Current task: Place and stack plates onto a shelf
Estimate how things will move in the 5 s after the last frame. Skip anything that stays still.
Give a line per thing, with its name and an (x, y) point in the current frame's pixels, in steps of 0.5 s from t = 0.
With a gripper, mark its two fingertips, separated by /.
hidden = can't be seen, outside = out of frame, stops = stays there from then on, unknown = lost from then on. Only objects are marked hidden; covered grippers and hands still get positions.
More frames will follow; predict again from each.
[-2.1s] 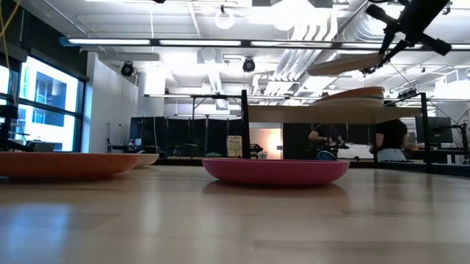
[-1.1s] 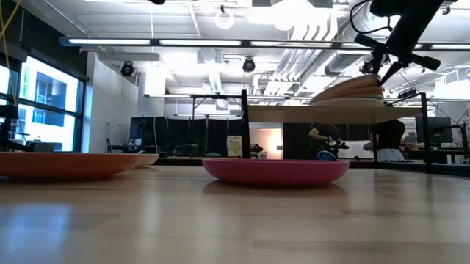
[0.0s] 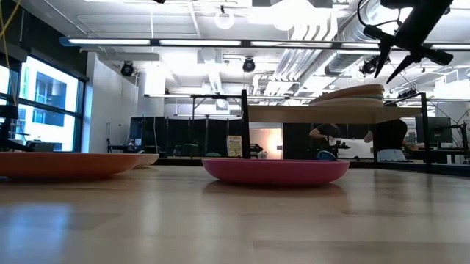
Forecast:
robot's left gripper: (165, 1)/(163, 1) (165, 1)/(164, 1) (165, 2)/(164, 1) (165, 5)/(165, 4) (167, 18)/(168, 18) (165, 31)/(168, 32) (165, 36)/(169, 36) (162, 39)/(167, 40) stops
robot's right gripper: (375, 79)/(384, 83) (372, 87)/(381, 90) (371, 87)/(380, 91) (345, 71)/(352, 77) (306, 69)/(312, 75) (289, 66)/(294, 72) (289, 56)/(294, 60) (286, 78)/(292, 81) (290, 96)/(296, 99) (302, 101)/(308, 102) (311, 102)/(317, 102)

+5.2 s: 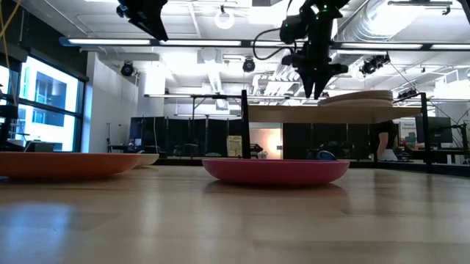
cream plate: (117, 160) (117, 160) (117, 160) (117, 160) (117, 160) (117, 160) (117, 160) (117, 160) (118, 157) (132, 140) (165, 108)
robot's left gripper: (162, 40)/(167, 41) (160, 76)/(164, 78) (148, 114)/(154, 117) (131, 134)/(137, 136) (134, 140)/(139, 142) (133, 144)/(138, 146) (126, 157)/(131, 160) (125, 161)/(128, 163) (124, 161)/(124, 161) (137, 139)/(137, 139) (159, 106)/(159, 106)
robot's right gripper: (309, 98)/(315, 99) (297, 87)/(303, 90) (298, 84)/(303, 87) (297, 83)/(302, 86) (293, 83)/(298, 85) (293, 83)/(298, 85) (293, 83)/(298, 85) (293, 83)/(298, 85) (293, 83)/(298, 85) (292, 82)/(297, 85) (296, 70)/(300, 73)

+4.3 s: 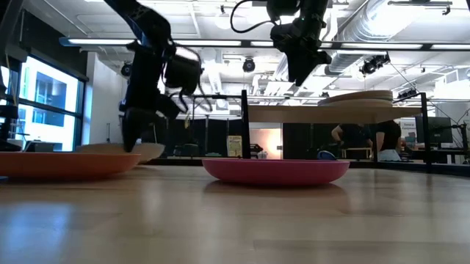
cream plate: (120, 152) (151, 122) (188, 86) (214, 69) (228, 65) (233, 62) (236, 58) (239, 57) (243, 59) (262, 74) (277, 81)
robot's left gripper: (128, 151)/(128, 151) (146, 120)/(146, 120) (174, 85)/(174, 85) (188, 73)/(188, 73) (196, 69)/(196, 69) (199, 66)/(199, 66) (202, 63)/(202, 63) (208, 64)/(206, 66) (210, 61)/(204, 67) (204, 55)/(200, 63) (205, 55)/(201, 63)
robot's right gripper: (292, 83)/(297, 85) (295, 72)/(300, 75) (293, 69)/(298, 72) (277, 62)/(283, 66) (265, 53)/(270, 58) (264, 53)/(270, 58) (268, 56)/(270, 58) (269, 57)/(269, 57) (272, 59)/(272, 59) (291, 72)/(291, 72) (309, 79)/(309, 79)

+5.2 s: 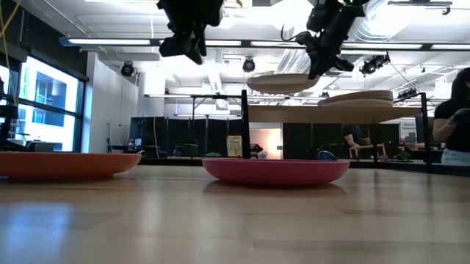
cream plate: (283, 84) (284, 98) stops
robot's right gripper: (310, 81)/(310, 81) (312, 95)/(312, 95) (308, 94)/(308, 94) (308, 94)/(308, 94) (310, 95)/(310, 95) (307, 95)/(307, 95) (310, 96)/(310, 96) (307, 95)/(307, 95) (302, 102)/(302, 102) (305, 104)/(305, 104) (305, 104)/(305, 104)

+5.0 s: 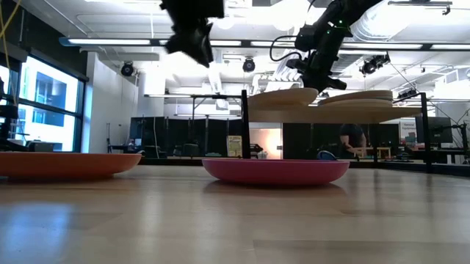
robot's left gripper: (212, 61)/(209, 67) (236, 36)/(240, 40) stops
robot's right gripper: (305, 104)/(305, 104) (304, 103)/(305, 104) (301, 102)/(301, 102) (305, 103)/(307, 104) (301, 102)/(308, 105) (294, 86)/(301, 90) (298, 90)/(305, 94) (301, 97)/(308, 100) (302, 97)/(309, 100) (302, 100)/(310, 102) (305, 102)/(313, 104)

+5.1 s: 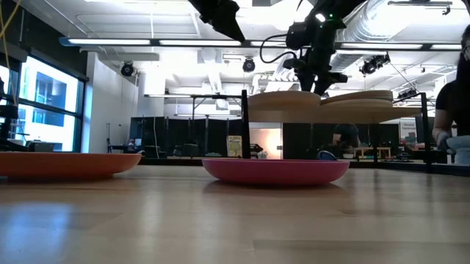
robot's left gripper: (239, 36)/(243, 40) (239, 37)/(243, 40) (212, 63)/(214, 66) (178, 76)/(181, 78) (144, 82)/(144, 84) (97, 83)/(94, 86) (68, 72)/(64, 73) (39, 64)/(34, 63) stops
robot's right gripper: (305, 102)/(313, 104) (299, 90)/(306, 95) (309, 71)/(315, 78) (304, 69)/(310, 75) (305, 59)/(313, 66) (321, 42)/(330, 50) (333, 55)/(343, 61) (327, 96)/(338, 99) (336, 132)/(348, 135) (329, 148)/(341, 150) (330, 169)/(344, 171)

